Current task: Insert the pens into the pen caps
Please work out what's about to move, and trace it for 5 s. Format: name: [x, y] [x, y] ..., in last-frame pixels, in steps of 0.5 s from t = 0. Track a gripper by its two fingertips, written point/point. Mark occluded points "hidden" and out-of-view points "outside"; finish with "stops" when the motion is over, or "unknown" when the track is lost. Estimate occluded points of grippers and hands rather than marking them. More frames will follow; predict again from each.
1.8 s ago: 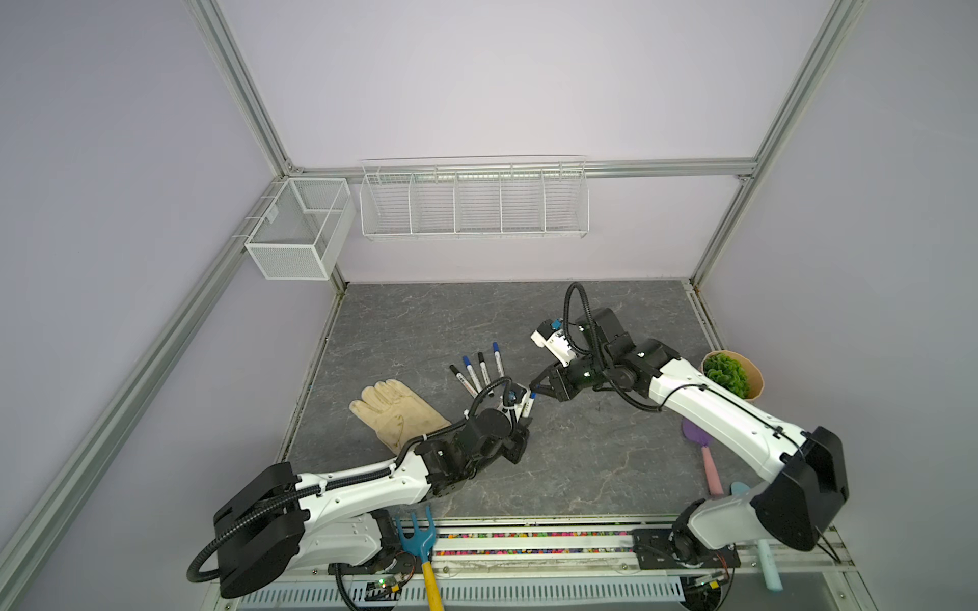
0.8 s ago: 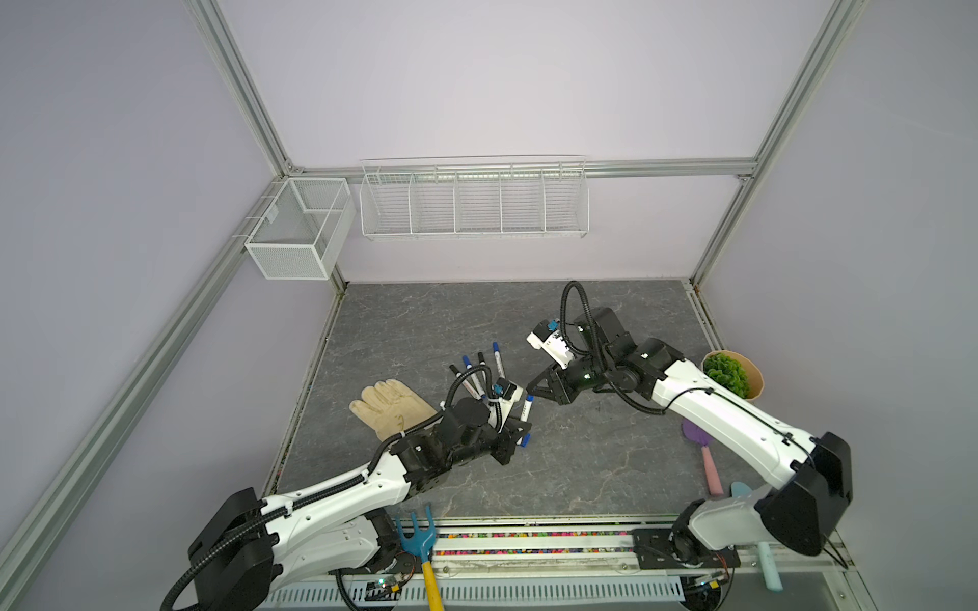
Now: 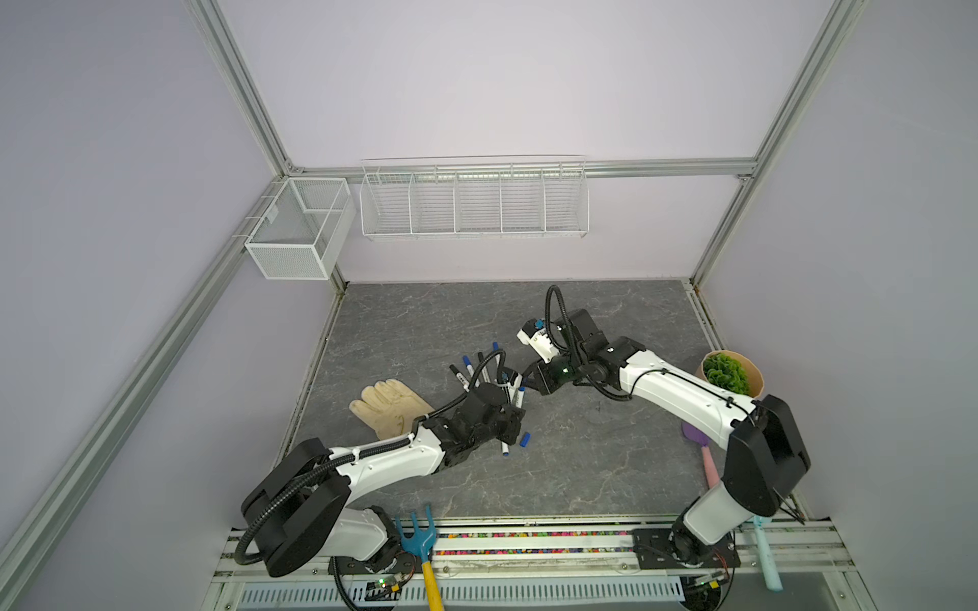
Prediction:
white marker with blue cap: [515, 393] [524, 390] [494, 372] [450, 380] hidden hidden [457, 383] stops
white marker pen: [504, 431] [504, 431] [504, 431] [504, 431] [504, 431] [504, 431] [504, 431] hidden hidden [529, 402] [535, 399]
left gripper: [507, 406]/[518, 409] [520, 395]/[531, 396] [492, 384]/[504, 383] [449, 390]/[459, 386] [454, 390]/[461, 386] [459, 392]/[473, 387] [489, 406]/[505, 404] [499, 431]/[512, 431] [501, 437]/[511, 437] [523, 411]/[532, 412] [529, 411]/[540, 412]
right gripper: [521, 376]/[524, 383] [533, 365]/[535, 371] [552, 382]/[554, 388] [560, 392]/[563, 398] [563, 395]/[566, 401] [565, 397]/[568, 403] [565, 397]/[569, 403] [567, 397]/[569, 403] [566, 396]/[569, 402] [553, 395]/[556, 401] [538, 389]/[541, 395]

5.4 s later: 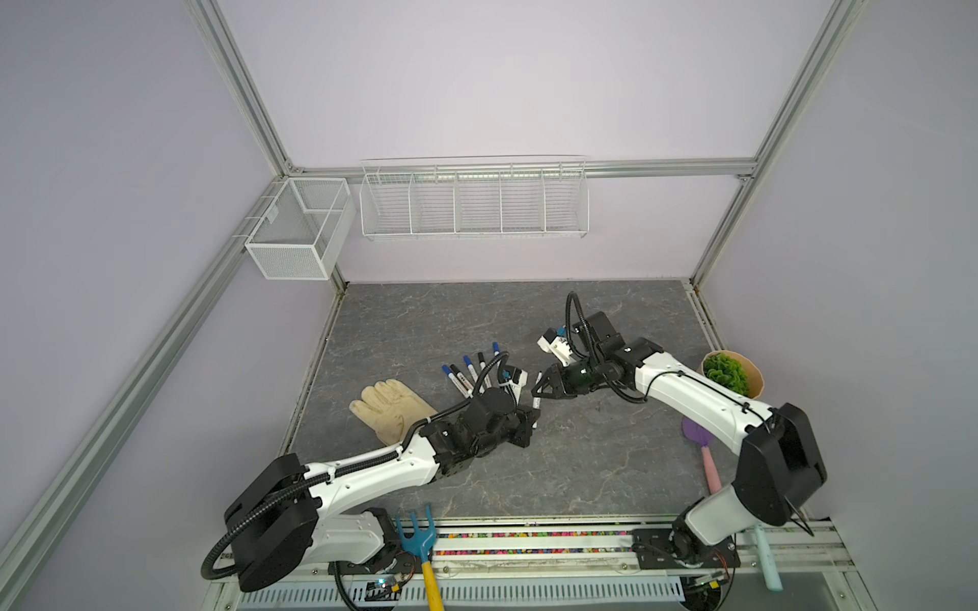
white marker pen: [536, 399] [536, 398] [535, 397] [506, 393] [478, 405] [464, 408] [454, 409] [461, 411] [468, 412] [498, 411] [520, 407]
blue pen cap: hidden hidden hidden [524, 438] hidden hidden hidden hidden [532, 438] [529, 402] [527, 378]
left gripper: [530, 409]/[541, 411] [530, 409]/[542, 411] [530, 409]/[542, 411] [501, 405]/[513, 403] [475, 412]/[486, 409] [461, 416]/[472, 414] [451, 420]/[463, 417] [457, 421]/[469, 419] [463, 422]/[475, 420] [492, 422]/[505, 422] [514, 421]/[526, 422]
right gripper: [532, 391]/[535, 397] [532, 392]/[535, 398] [532, 393]/[535, 399] [533, 406]/[536, 412] [521, 446]/[527, 451] [516, 443]/[525, 445] [513, 445]/[529, 440] [520, 441]/[531, 436] [526, 437]/[533, 432] [525, 396]/[531, 397] [524, 368]/[529, 374]

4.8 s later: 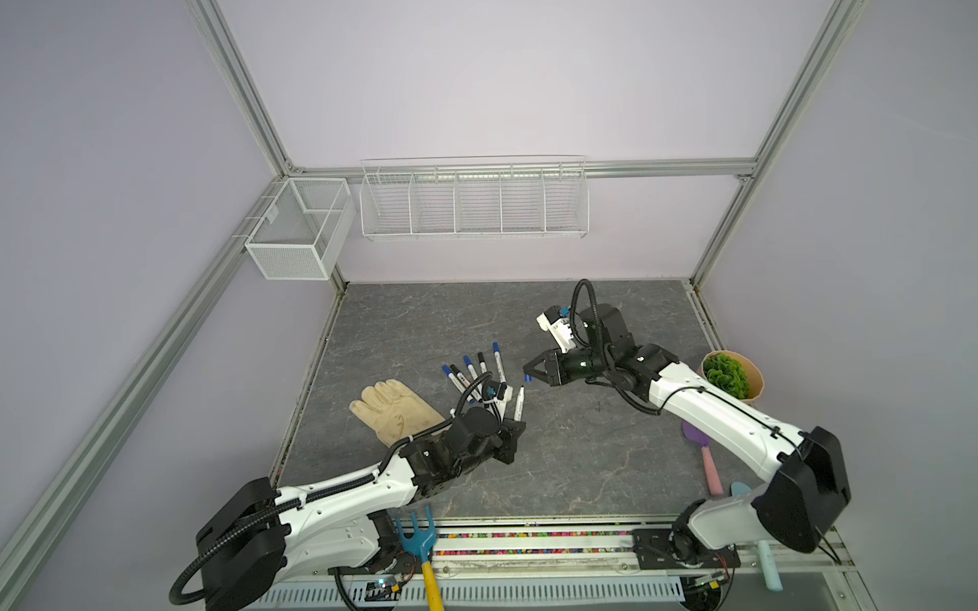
white marker pen: [518, 409] [524, 403] [524, 405] [528, 406] [533, 410] [536, 416] [536, 424] [540, 429] [543, 428] [541, 417] [539, 408]
blue pen cap: [527, 377] [527, 379] [528, 381] [531, 385] [537, 388] [541, 392] [542, 399] [545, 404] [547, 403] [545, 394] [543, 386]
left gripper: [512, 422]/[524, 423] [518, 419]/[530, 420] [518, 419]/[530, 420] [522, 416]/[534, 419] [527, 418]/[539, 421] [531, 421]/[543, 424] [532, 428]/[544, 431] [535, 433]/[547, 436] [537, 432]/[549, 435] [536, 421]/[547, 424] [533, 412]/[544, 415]
right gripper: [524, 368]/[529, 374] [523, 367]/[529, 374] [525, 370]/[530, 377] [528, 373]/[532, 379] [533, 377]/[537, 383] [538, 382]/[541, 388] [539, 388]/[542, 394] [543, 394]/[546, 400] [546, 394]/[549, 400] [543, 384]/[546, 390] [542, 376]/[546, 383]

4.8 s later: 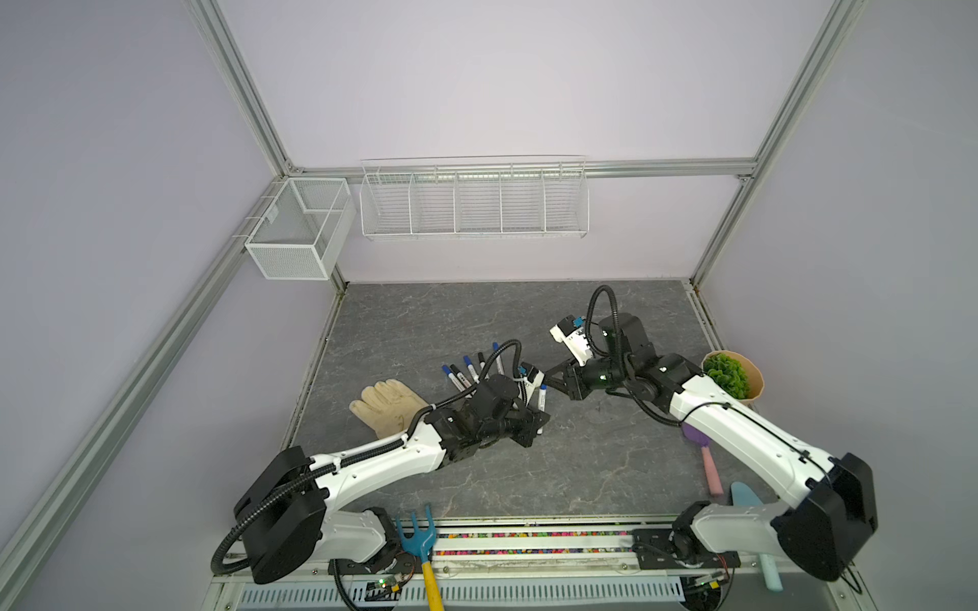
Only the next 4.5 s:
white marker pen: [541, 409] [536, 406] [506, 378] [437, 382] hidden hidden [455, 385] stops
blue pen cap: [544, 386] [542, 385] [506, 356] [428, 367] hidden hidden [445, 370] stops
left gripper: [536, 412]/[547, 415] [530, 412]/[541, 415] [502, 389]/[514, 389] [438, 390]/[449, 387] [439, 388]/[452, 385] [426, 385]/[441, 386] [413, 383]/[429, 386] [357, 395]/[417, 380] [347, 386]/[398, 365] [351, 377]/[399, 356]
right gripper: [542, 376]/[546, 382] [542, 377]/[546, 383] [551, 401]/[554, 407] [560, 405]/[563, 412] [569, 404]/[572, 411] [601, 383]/[604, 395] [633, 362]/[636, 379] [630, 370]/[638, 381] [633, 369]/[644, 382] [635, 367]/[646, 382]

